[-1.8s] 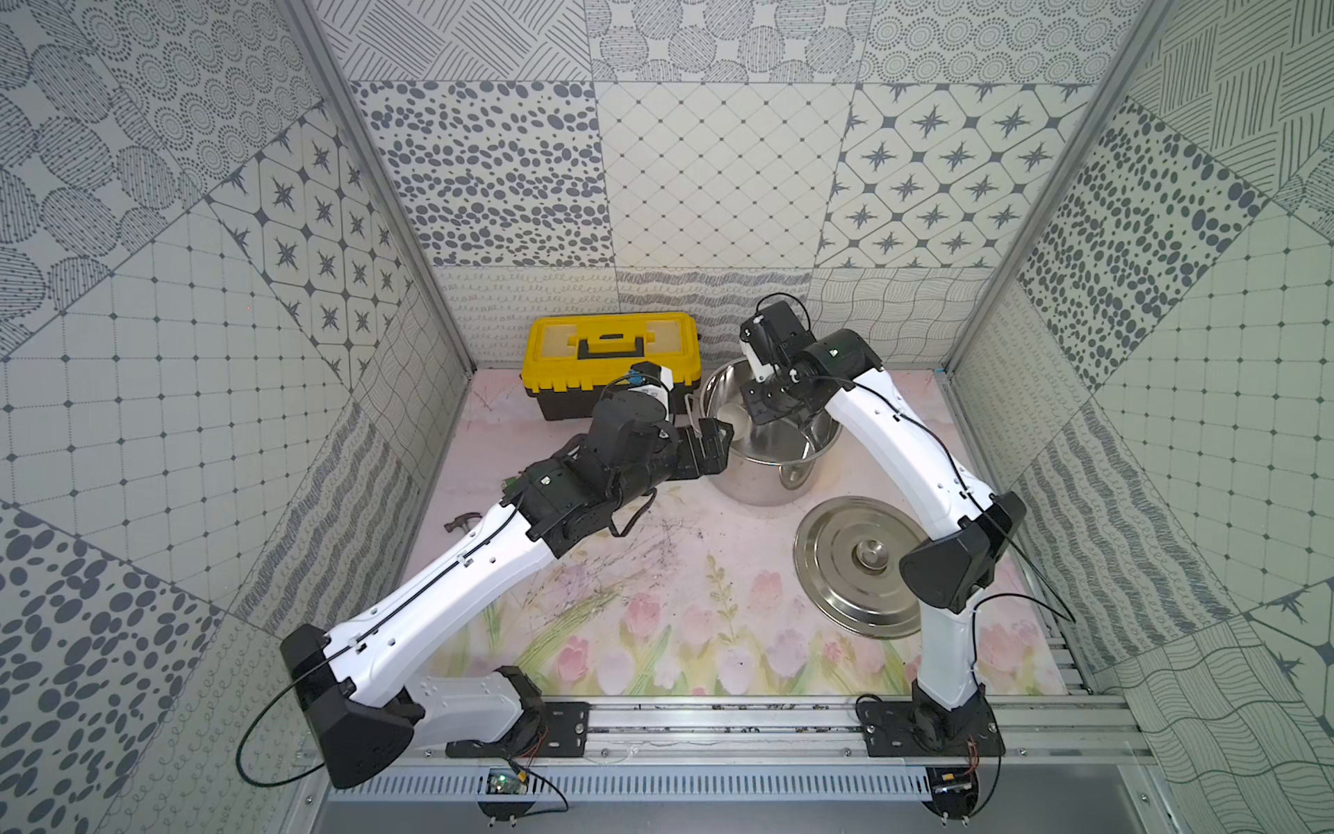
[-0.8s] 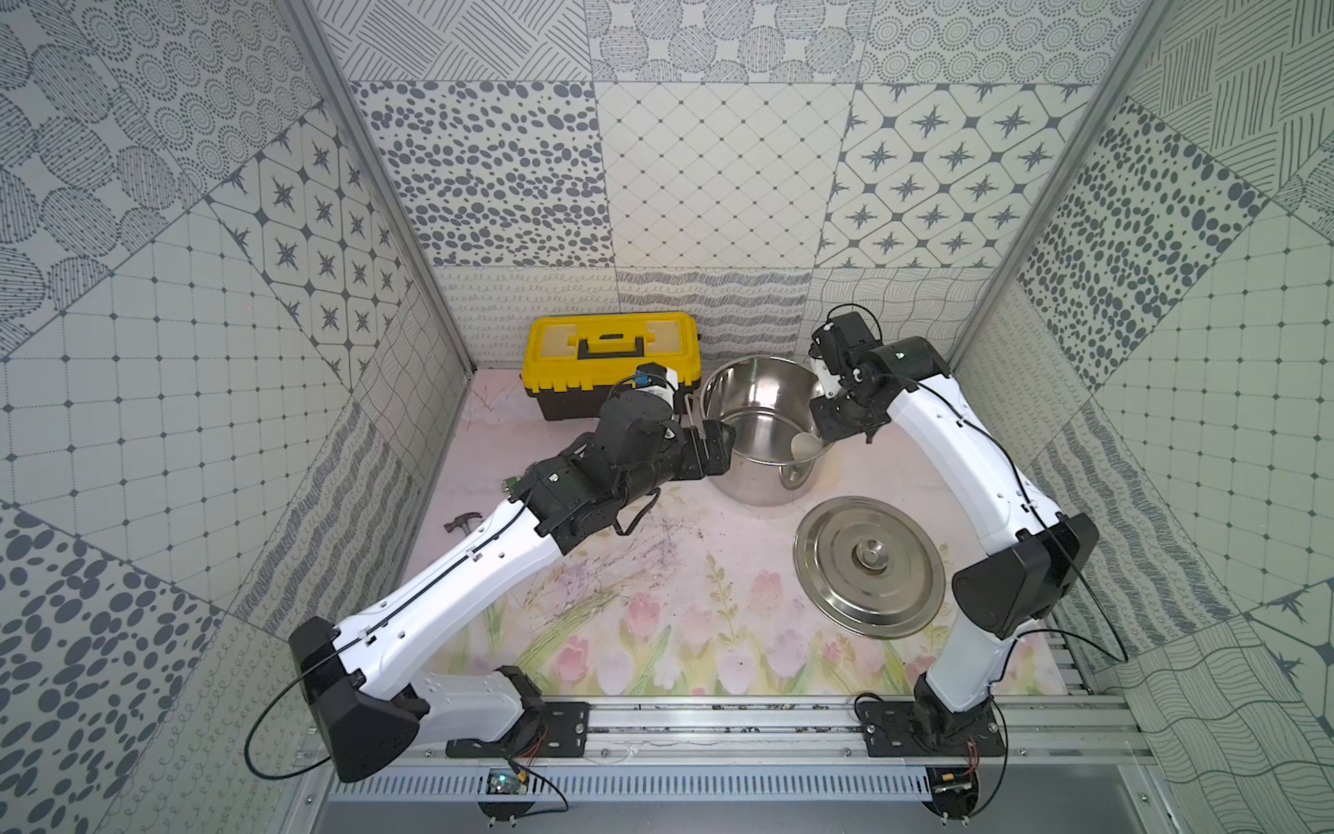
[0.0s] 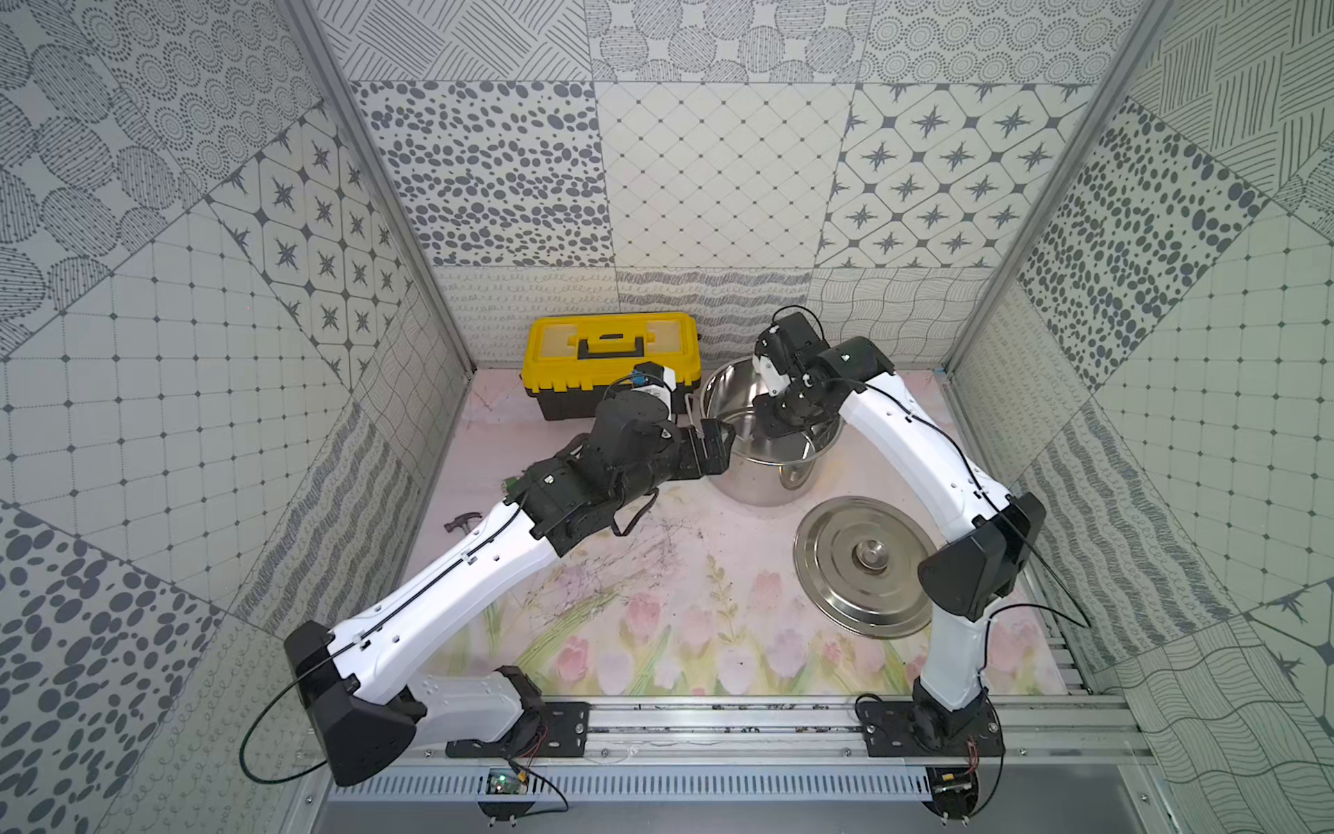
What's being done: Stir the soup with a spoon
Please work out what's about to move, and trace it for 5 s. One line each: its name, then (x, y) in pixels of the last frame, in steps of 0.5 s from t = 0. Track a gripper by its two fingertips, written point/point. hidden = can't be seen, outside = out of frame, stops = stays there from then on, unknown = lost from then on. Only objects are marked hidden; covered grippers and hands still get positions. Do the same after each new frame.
cream spoon with grey handle: (744, 432) (762, 408) (795, 430) (776, 437) (749, 433) (748, 416) (765, 432) (783, 448) (765, 446) (748, 411) (803, 423)
robot's right gripper: (768, 426)/(776, 424) (779, 390)/(786, 388) (820, 410)/(828, 408) (815, 440)/(823, 438) (765, 427)/(773, 425) (781, 394)/(788, 393) (822, 413)/(830, 412) (821, 444)/(829, 442) (784, 444)/(791, 442) (775, 399)/(783, 398) (824, 408)/(832, 406)

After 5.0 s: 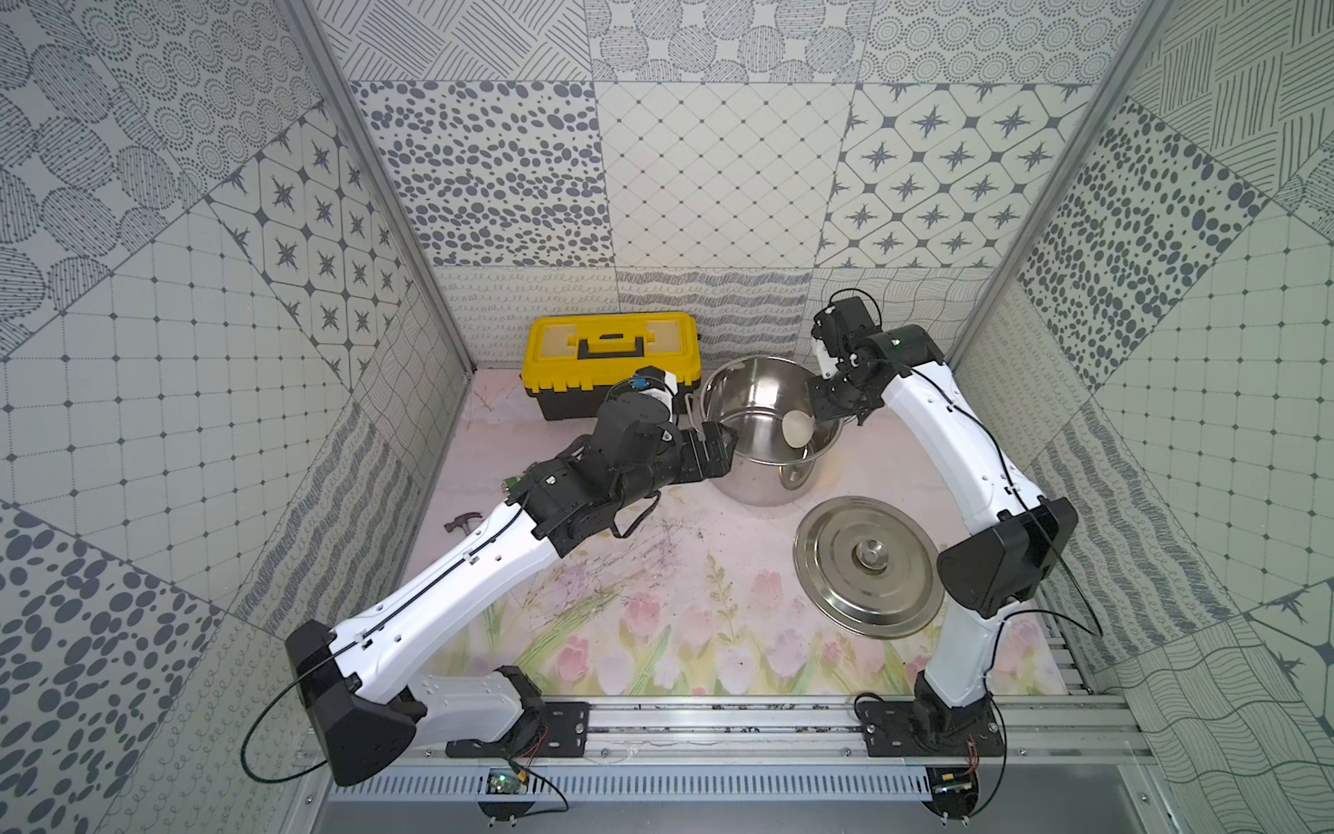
cream spoon with grey handle: (803, 423) (786, 438) (766, 430) (768, 406) (783, 416) (764, 433) (747, 418) (778, 412) (799, 436) (769, 438) (760, 420)
robot's left gripper: (683, 443)/(737, 435) (687, 442)/(740, 435) (687, 442)/(740, 435) (686, 442)/(740, 434) (687, 442)/(740, 434) (685, 446)/(738, 439) (672, 459)/(725, 452) (657, 458)/(710, 450) (668, 452)/(719, 444) stops
robot's right gripper: (824, 408)/(832, 406) (818, 441)/(826, 439) (777, 415)/(785, 414) (797, 381)/(805, 380) (825, 411)/(834, 409) (804, 436)/(812, 433) (768, 406)/(776, 404) (794, 389)/(802, 387) (825, 420)/(833, 418) (795, 439)/(803, 437) (765, 394)/(773, 392)

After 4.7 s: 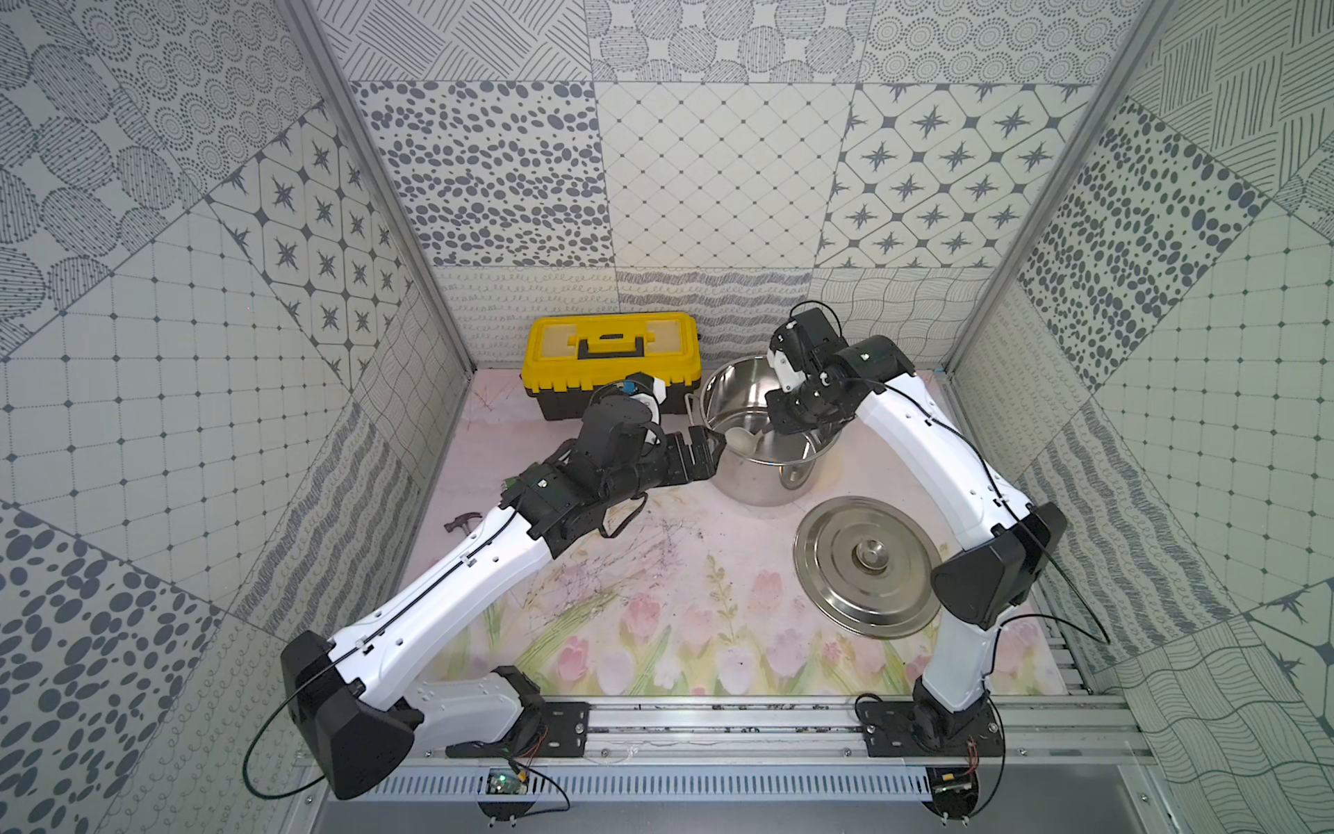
cream spoon with grey handle: (753, 436) (765, 410) (795, 430) (785, 446) (751, 428) (774, 417) (787, 431) (759, 425) (756, 412) (789, 423) (801, 445)
robot's right gripper: (779, 422)/(787, 421) (778, 389)/(786, 387) (823, 410)/(831, 408) (808, 441)/(816, 440) (766, 413)/(774, 412) (805, 395)/(813, 394) (825, 426)/(833, 425) (786, 427)/(794, 426) (777, 394)/(785, 393) (821, 413)/(829, 413) (826, 446)/(834, 446)

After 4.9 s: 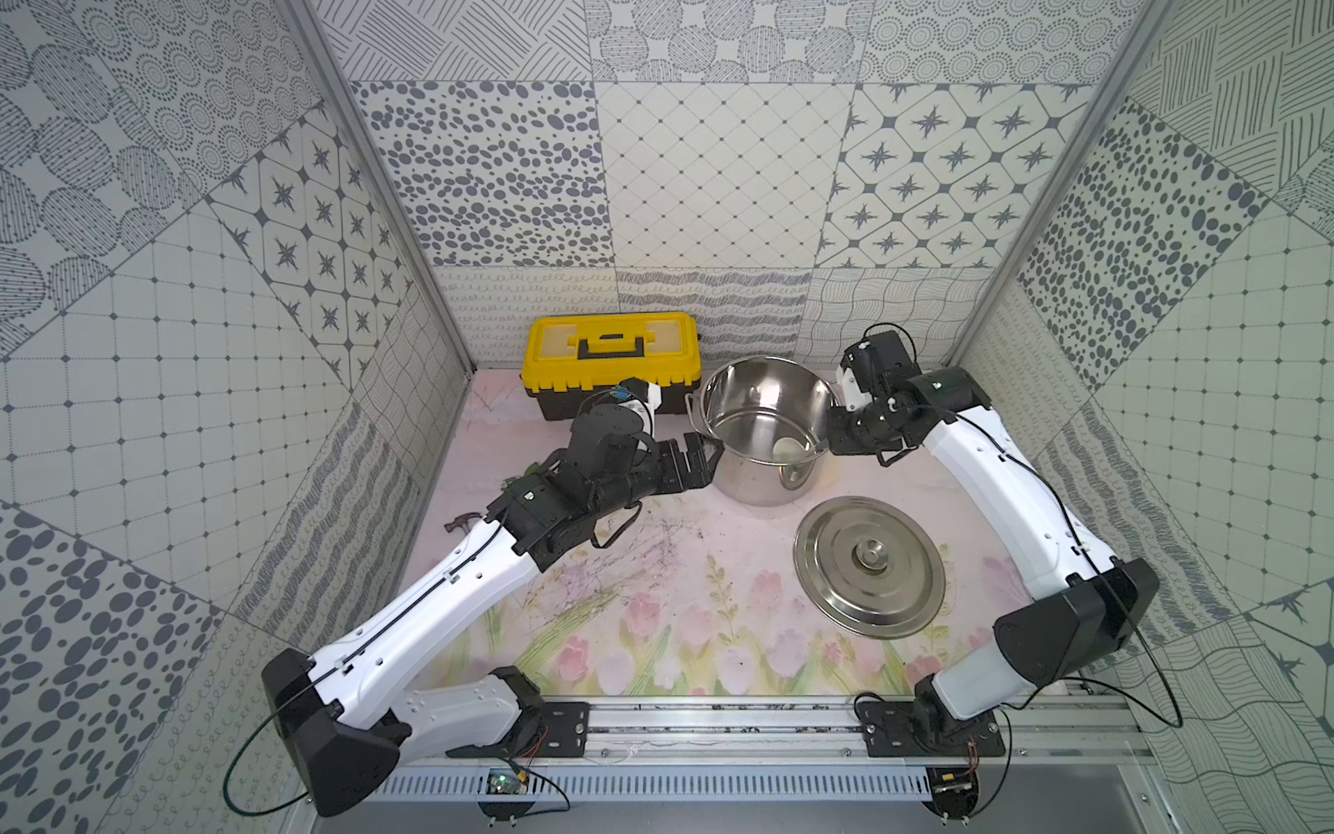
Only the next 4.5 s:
cream spoon with grey handle: (805, 446) (786, 438) (787, 421) (728, 474) (672, 508) (659, 518) stops
robot's left gripper: (672, 454)/(722, 446) (675, 456)/(726, 450) (672, 434)/(724, 427) (644, 429)/(698, 423) (618, 456)/(672, 449) (622, 464)/(675, 456) (619, 461)/(675, 458) (567, 505)/(625, 508) (538, 517)/(589, 516) (534, 503)/(583, 498)
robot's right gripper: (832, 442)/(840, 442) (822, 432)/(830, 434) (858, 409)/(866, 413) (768, 503)/(774, 505) (702, 523)/(707, 526) (684, 550)/(708, 569) (749, 547)/(793, 559) (898, 453)/(957, 472) (880, 484)/(932, 495) (861, 474)/(910, 481)

